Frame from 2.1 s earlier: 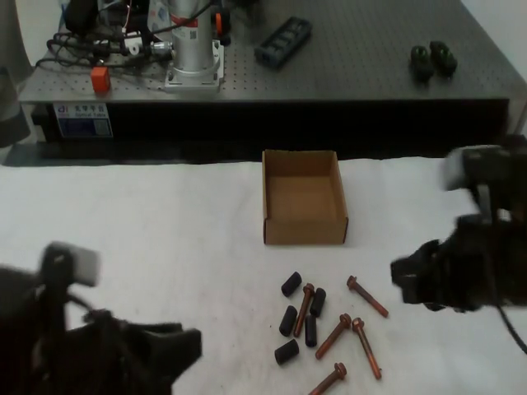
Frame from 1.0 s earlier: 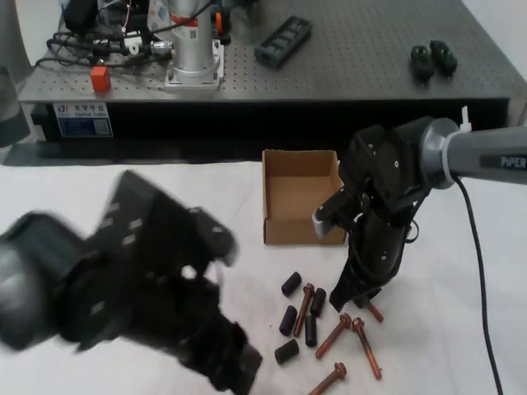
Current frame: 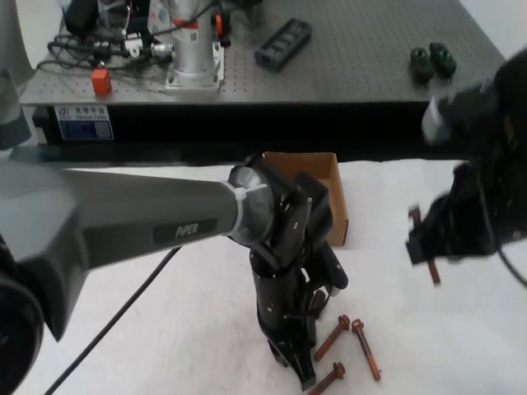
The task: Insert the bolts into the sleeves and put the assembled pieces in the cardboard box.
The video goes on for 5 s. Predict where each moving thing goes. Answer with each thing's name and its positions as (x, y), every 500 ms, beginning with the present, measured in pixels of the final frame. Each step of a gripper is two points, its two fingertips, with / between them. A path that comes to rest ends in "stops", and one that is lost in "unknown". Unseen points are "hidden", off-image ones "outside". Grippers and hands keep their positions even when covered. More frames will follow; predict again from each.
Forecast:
copper bolt: (425, 245) (428, 263) (429, 265) (427, 264) (430, 262) (428, 264) (426, 263) (426, 263) (426, 263) (426, 263) (401, 229)
left gripper: (276, 357)/(288, 365) (277, 357)/(289, 364) (279, 359)/(291, 365) (279, 359)/(291, 365) (280, 362)/(292, 368) (279, 360)/(291, 366) (279, 360)/(291, 366) (279, 360)/(291, 366) (282, 342)/(294, 349) (288, 299)/(301, 306) (287, 297)/(300, 307)
right gripper: (417, 249)/(430, 240) (420, 264)/(433, 257) (421, 265)/(434, 258) (419, 264)/(432, 257) (421, 259)/(434, 252) (420, 263)/(433, 256) (417, 264)/(431, 257) (417, 264)/(431, 257) (417, 264)/(431, 257) (417, 264)/(431, 257) (393, 226)/(405, 220)

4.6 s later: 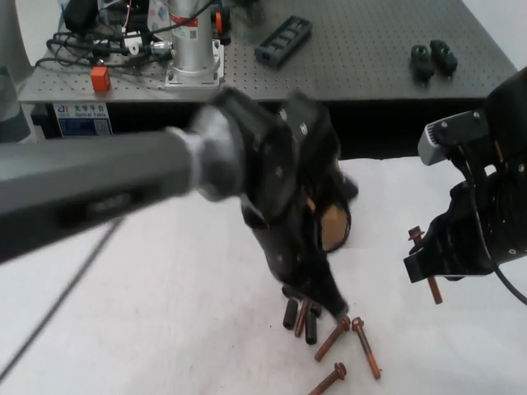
copper bolt: (426, 263) (395, 220) (362, 164) (323, 90) (295, 154) (292, 181) (289, 224) (276, 230) (264, 149) (289, 145) (298, 179)
black sleeve: hidden hidden (285, 311) (291, 285) (295, 272) (295, 268) (291, 263) (275, 223) (262, 142) hidden hidden
left gripper: (289, 290)/(302, 297) (286, 299)/(299, 309) (286, 300)/(298, 314) (292, 275)/(304, 290) (296, 263)/(308, 275) (295, 259)/(307, 269) (292, 253)/(305, 262) (274, 213)/(289, 219) (256, 136)/(273, 142) (280, 138)/(297, 141) (291, 172)/(305, 174)
right gripper: (417, 264)/(431, 257) (387, 217)/(399, 211) (354, 157)/(365, 151) (314, 80)/(326, 75) (285, 144)/(297, 137) (282, 172)/(295, 165) (279, 195)/(289, 184) (311, 151)/(320, 150) (375, 130)/(390, 142) (428, 199)/(444, 205) (453, 208)/(471, 214)

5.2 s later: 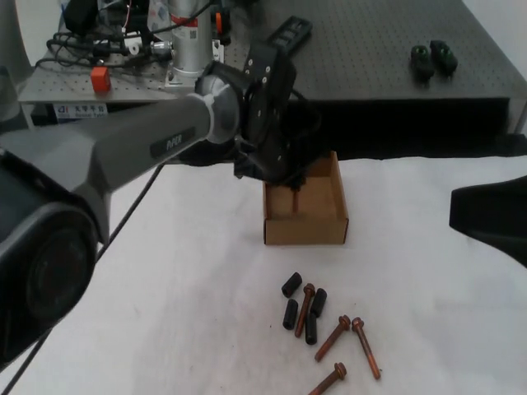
copper bolt: (296, 190) (306, 205) (314, 215) (318, 217) (323, 219) stops
black sleeve: hidden hidden (316, 212) (321, 214) (326, 216) stops
copper bolt: (366, 347) (366, 347) (366, 347) (366, 347) (366, 347) (367, 346) (394, 294) (464, 292) (465, 276) (459, 270) (448, 255)
left gripper: (288, 183)/(302, 185) (278, 151)/(298, 151) (243, 147)/(266, 145) (171, 185)/(194, 183) (98, 223)/(122, 220) (86, 251)/(110, 247) (169, 311)/(195, 305) (281, 272)/(304, 279) (285, 251)/(309, 266) (277, 277)/(297, 290) (271, 271)/(285, 277)
right gripper: (454, 209)/(471, 215) (442, 216)/(459, 220) (422, 241)/(440, 242) (390, 293)/(411, 288) (357, 346)/(383, 335) (361, 346)/(375, 340) (385, 285)/(402, 283) (452, 277)/(470, 276) (455, 263)/(473, 261) (448, 257)/(466, 255) (438, 241)/(455, 240)

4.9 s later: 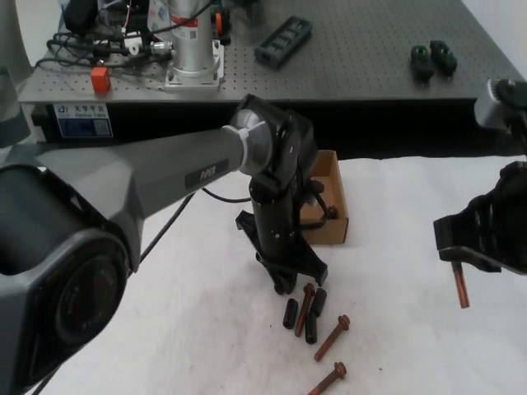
copper bolt: (456, 267) (417, 211) (370, 183) (318, 176) (296, 172) (293, 161) (292, 152) (292, 150) (293, 143) (293, 132) (293, 122)
black sleeve: (282, 282) hidden (221, 247) (254, 273) (290, 281) (298, 272) (297, 262) (296, 247) (294, 235) (294, 224) (293, 214)
left gripper: (276, 284)/(289, 290) (249, 220)/(267, 226) (228, 221)/(245, 227) (255, 263)/(268, 272) (290, 271)/(302, 285) (298, 262)/(309, 276) (299, 253)/(309, 266) (298, 237)/(308, 249) (297, 223)/(308, 236) (296, 212)/(307, 224) (295, 201)/(306, 215)
right gripper: (445, 253)/(464, 252) (407, 194)/(422, 191) (359, 164)/(373, 160) (306, 152)/(318, 147) (282, 143)/(294, 138) (280, 133)/(292, 128) (279, 124)/(291, 120) (280, 121)/(292, 118) (281, 114)/(293, 111) (282, 103)/(295, 102) (283, 94)/(296, 94)

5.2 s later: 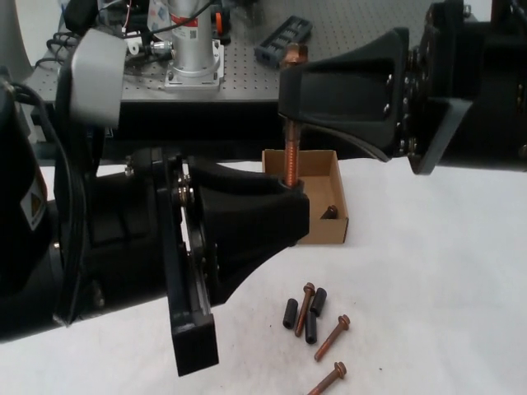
copper bolt: (292, 120) (292, 120) (278, 171) (275, 152) (289, 163) (314, 193) (315, 215) stops
black sleeve: (291, 212) (291, 211) (280, 173) (275, 149) (289, 157) (314, 188) (319, 211) stops
copper bolt: (333, 337) (333, 337) (333, 337) (333, 337) (333, 337) (333, 337) (333, 337) (333, 337) (333, 337) (346, 324) (380, 292)
left gripper: (293, 199)/(305, 216) (292, 197)/(305, 215) (283, 163)/(297, 184) (270, 144)/(287, 153) (281, 155)/(297, 159) (306, 187)/(321, 188) (287, 143)/(311, 141) (216, 104)/(241, 105) (147, 188)/(175, 190) (156, 232)/(184, 233) (206, 275)/(231, 276)
right gripper: (283, 93)/(296, 93) (282, 96)/(295, 92) (276, 140)/(282, 123) (376, 103)/(386, 113) (432, 134)/(446, 150) (459, 209)/(476, 219) (429, 251)/(449, 259) (366, 316)/(391, 320) (332, 337)/(358, 342) (340, 321)/(359, 325) (374, 286)/(391, 289)

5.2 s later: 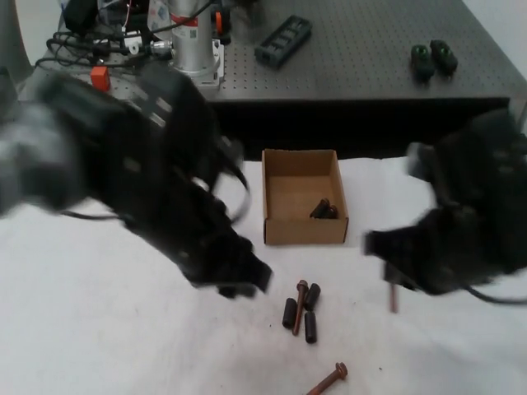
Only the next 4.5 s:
copper bolt: (394, 279) (434, 311) (440, 324) (413, 277) (381, 198) (368, 176) (361, 193) (339, 178) (310, 155) (306, 204)
black sleeve: (290, 314) (286, 313) (281, 313) hidden (350, 262) (353, 254) (355, 236) (338, 187) hidden (306, 211)
black sleeve: (311, 297) (316, 300) (323, 304) stops
left gripper: (226, 292)/(249, 293) (266, 310)/(289, 321) (268, 311)/(289, 326) (280, 297)/(295, 302) (323, 270)/(336, 280) (350, 252)/(361, 267) (352, 234)/(363, 249) (333, 186)/(346, 196) (303, 154)/(318, 158) (294, 192)/(313, 199)
right gripper: (388, 272)/(403, 274) (427, 306)/(442, 306) (431, 321)/(447, 320) (405, 273)/(420, 271) (374, 193)/(388, 189) (362, 169)/(375, 165) (358, 181)/(370, 177) (380, 190)/(392, 191) (426, 225)/(438, 234) (435, 255)/(448, 264)

